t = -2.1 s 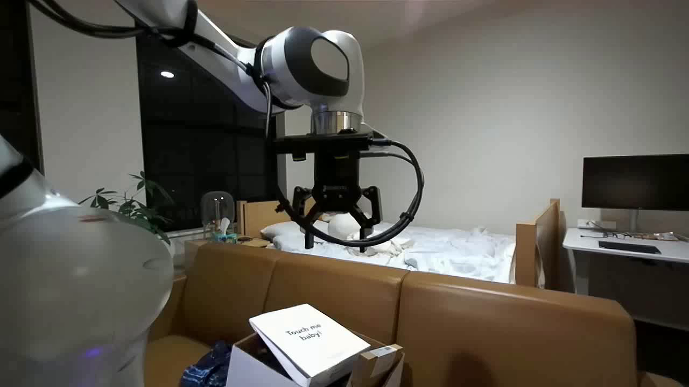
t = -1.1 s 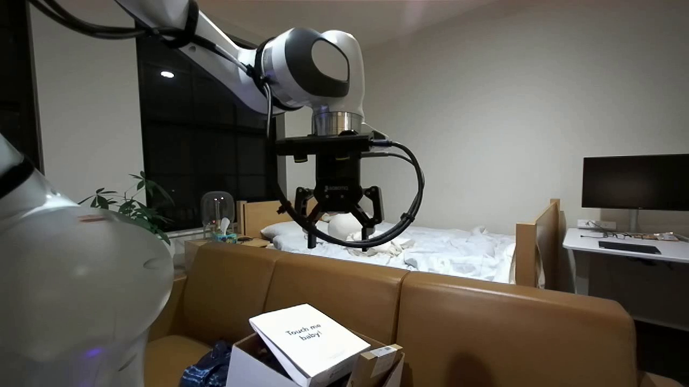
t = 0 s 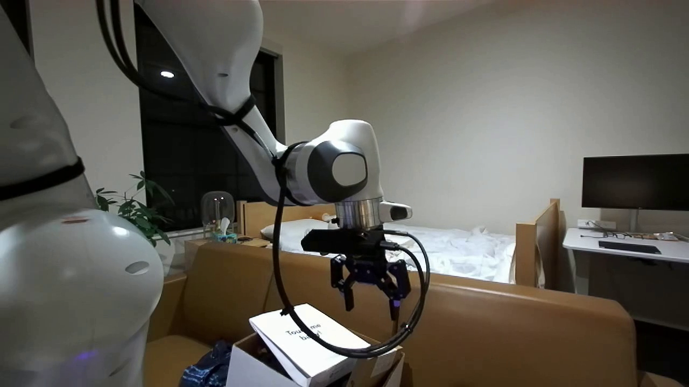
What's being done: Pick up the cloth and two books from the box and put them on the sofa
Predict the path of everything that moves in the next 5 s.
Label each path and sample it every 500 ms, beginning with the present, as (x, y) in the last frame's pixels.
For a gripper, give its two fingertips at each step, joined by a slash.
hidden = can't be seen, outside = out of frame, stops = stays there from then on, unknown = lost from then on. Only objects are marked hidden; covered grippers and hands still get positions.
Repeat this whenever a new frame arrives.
brown book: (376, 372) (376, 372) (376, 372) (376, 372) (376, 372) (374, 371) (369, 357) (392, 312) (480, 330) (575, 371) hidden
gripper: (393, 318)/(352, 310) (387, 351)/(350, 339) (387, 361)/(354, 348) (383, 358)/(354, 344) outside/(350, 379) (373, 386)/(361, 379) (364, 360)/(356, 356) (393, 301)/(385, 298) (476, 321)/(465, 320) outside outside

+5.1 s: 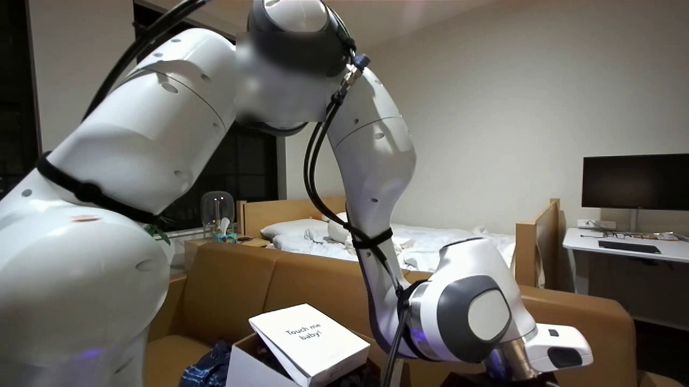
gripper: outside outside outside outside/(499, 372) (421, 332)/(393, 320) (326, 302)/(301, 292) (271, 314)/(240, 314) (270, 284)/(239, 293) (250, 313)/(219, 323) (242, 320)/(212, 331) (249, 317)/(220, 331)

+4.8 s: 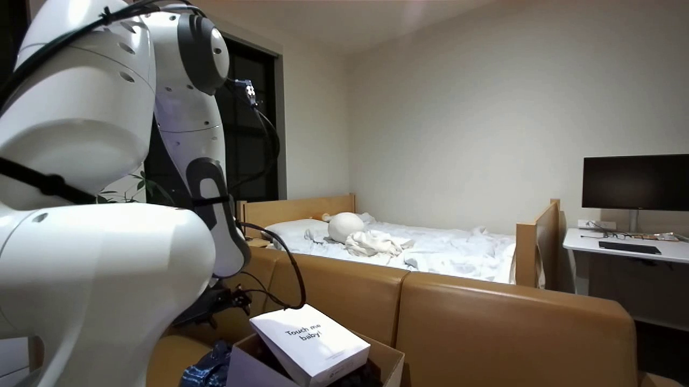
white printed paper bag: (310, 344) (310, 344) (310, 344) (315, 343) (319, 342) (326, 340) (335, 337) (345, 333) (350, 326) (349, 311) (367, 287)
gripper: (247, 313)/(217, 325) (253, 316)/(226, 331) (274, 322)/(250, 340) (277, 320)/(262, 331) (276, 318)/(271, 322) (282, 312)/(281, 313) (290, 306)/(289, 307) (315, 286)/(313, 287) (329, 272)/(328, 273) (337, 255)/(336, 256) (358, 227)/(356, 227)

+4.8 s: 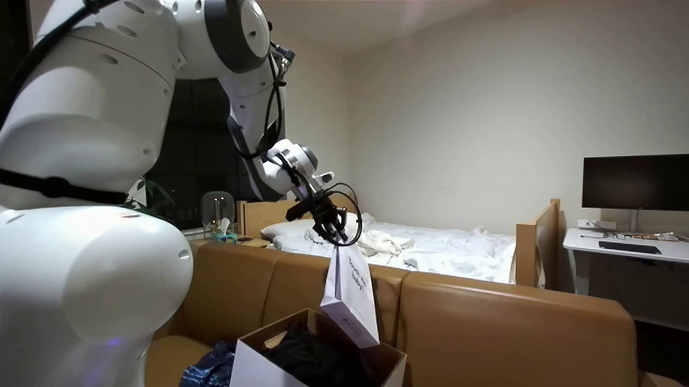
white printed paper bag: (351, 297) (391, 274) (457, 276) (485, 294) (507, 315) (528, 336) (567, 354) (565, 360) (535, 359) (540, 364) (545, 369)
gripper: (346, 240)/(344, 240) (387, 215)/(386, 216) (454, 207)/(452, 209) (531, 233)/(529, 234) (550, 275)/(548, 276) (498, 283)/(496, 284) (532, 329)/(531, 329) (521, 342)/(520, 342) (497, 329)/(496, 329) (504, 346)/(503, 346) (508, 355)/(507, 354)

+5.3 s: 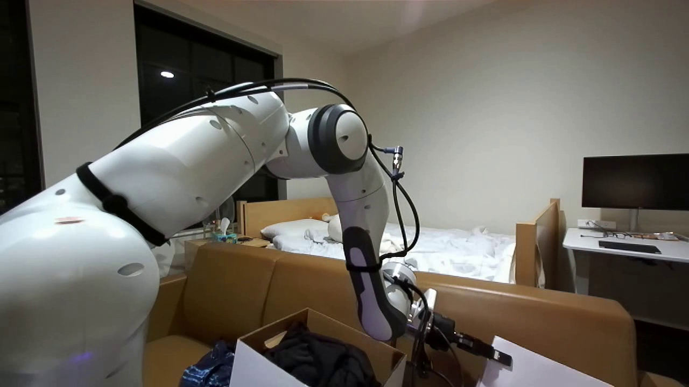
white printed paper bag: (538, 375) (519, 374) (506, 371) stops
gripper: (509, 359)/(507, 358) (507, 347)/(499, 344) (496, 308)/(484, 306) (472, 254)/(459, 258) (431, 217)/(413, 224) (381, 244)/(359, 241) (362, 257)/(338, 251) (345, 289)/(322, 279) (304, 319)/(284, 301) (309, 317)/(289, 301) (303, 366)/(278, 354)

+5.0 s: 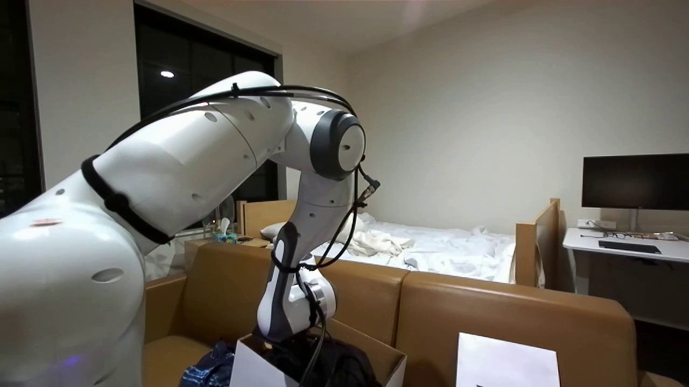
black cloth: (321, 363) (321, 364) (321, 364) (321, 360) (320, 347) (322, 328) (331, 311) (349, 298) (357, 290) (372, 277) (394, 259)
gripper: (303, 366)/(278, 354) (321, 363)/(297, 357) (315, 366)/(305, 363) (311, 345)/(307, 344) (318, 296)/(314, 295) (343, 253)/(339, 253) (357, 228)/(353, 229) (385, 203)/(381, 204) (393, 196)/(389, 198) (410, 160)/(407, 162) (434, 127)/(431, 130)

